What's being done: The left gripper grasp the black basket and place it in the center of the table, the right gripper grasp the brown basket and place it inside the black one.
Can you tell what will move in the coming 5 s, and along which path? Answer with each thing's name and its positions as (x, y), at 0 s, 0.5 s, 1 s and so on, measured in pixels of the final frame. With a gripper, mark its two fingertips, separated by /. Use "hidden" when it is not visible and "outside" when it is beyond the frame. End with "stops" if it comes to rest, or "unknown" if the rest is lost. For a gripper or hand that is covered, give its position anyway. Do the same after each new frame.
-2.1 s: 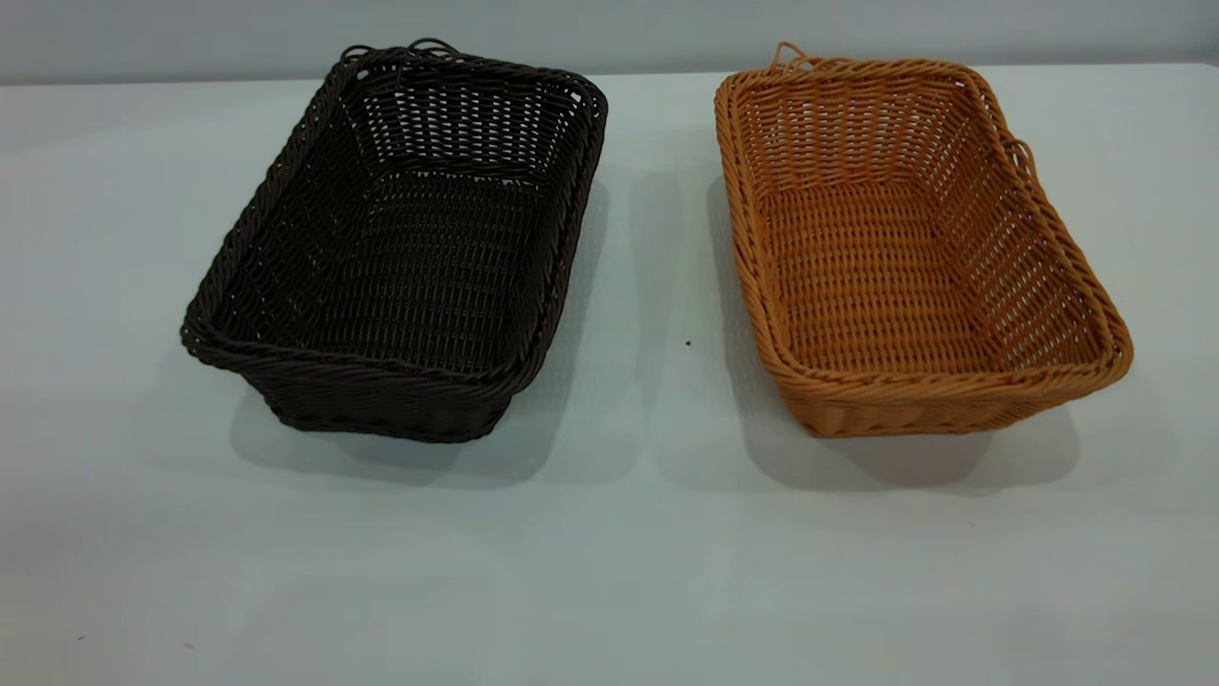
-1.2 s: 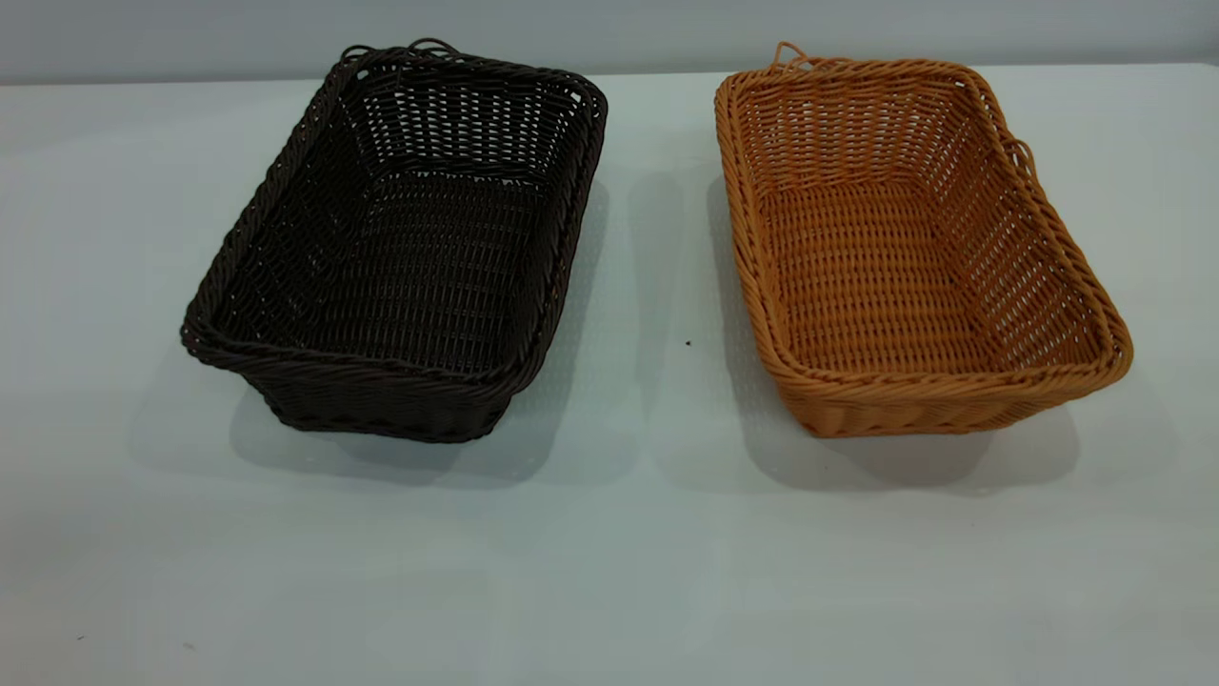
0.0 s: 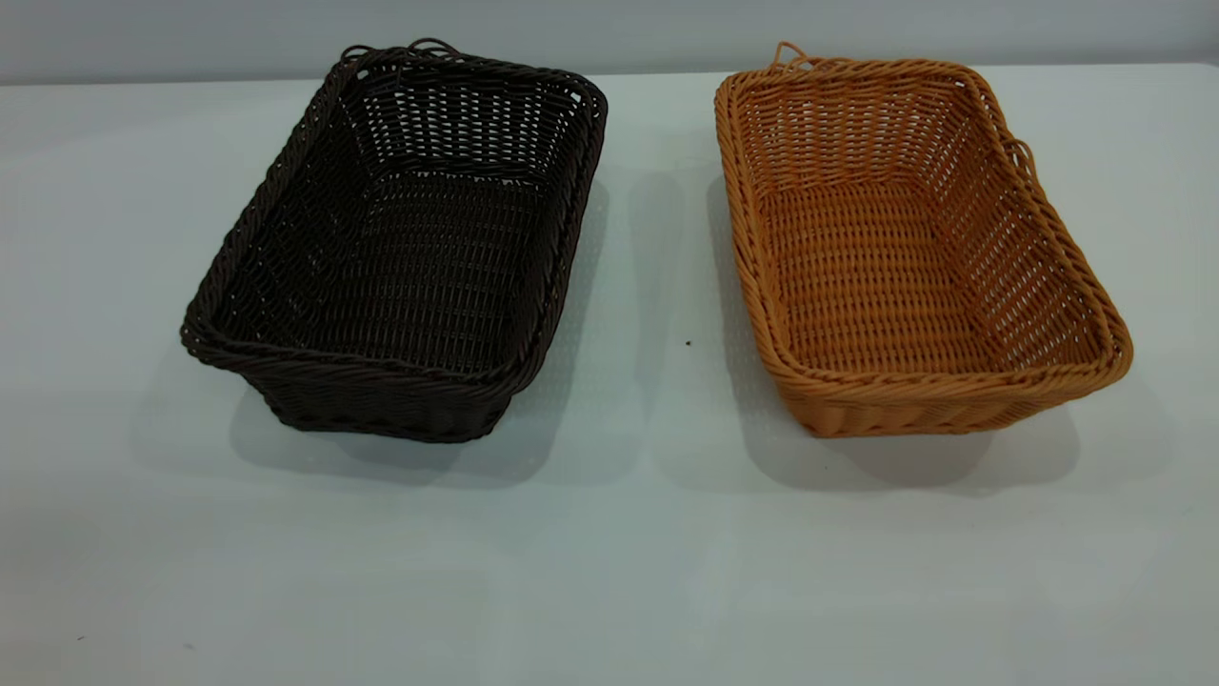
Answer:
black wicker basket: (398, 244) (398, 244) (398, 244) (398, 244) (398, 244) (397, 248) (388, 256) (376, 220) (371, 210) (368, 207) (432, 245)
brown wicker basket: (910, 250) (910, 250) (910, 250) (910, 250) (910, 250) (910, 250) (910, 250) (910, 250) (904, 244) (897, 190) (952, 92)
robot's left gripper: outside outside outside outside (176, 90)/(246, 102) (303, 197)/(363, 212) (331, 207)/(339, 210) (334, 140)/(341, 144) (336, 125)/(343, 130) (324, 113)/(330, 118) (440, 136)/(442, 145)
robot's right gripper: outside outside outside outside outside outside (1214, 206)/outside (978, 316)/(1068, 393) (926, 370)/(989, 453) (995, 324)/(1002, 333) (1134, 55)/(1138, 66)

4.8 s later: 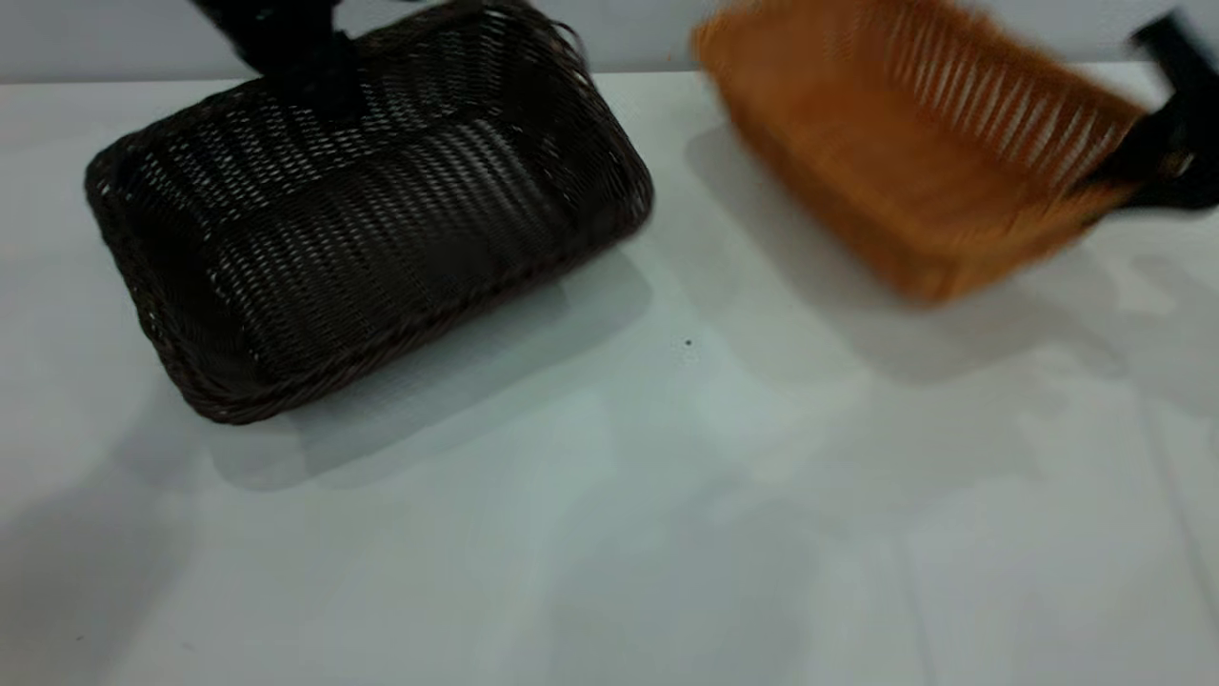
black wicker basket: (368, 208) (529, 301) (564, 313) stops
brown wicker basket: (928, 137) (988, 24) (990, 11) (863, 49) (716, 99) (561, 220) (564, 248) stops
robot's left gripper: (362, 105)/(366, 112) (582, 181)/(582, 190) (628, 183)/(628, 207) (565, 32)/(590, 93) outside outside outside outside outside stops
robot's right gripper: (1077, 193)/(1082, 202) (1180, 21)/(1185, 30) (1177, 10)/(1181, 20) outside/(1184, 3) (982, 43)/(991, 51) (817, 162)/(828, 167) (810, 214)/(822, 220) (792, 117)/(869, 146) outside outside outside

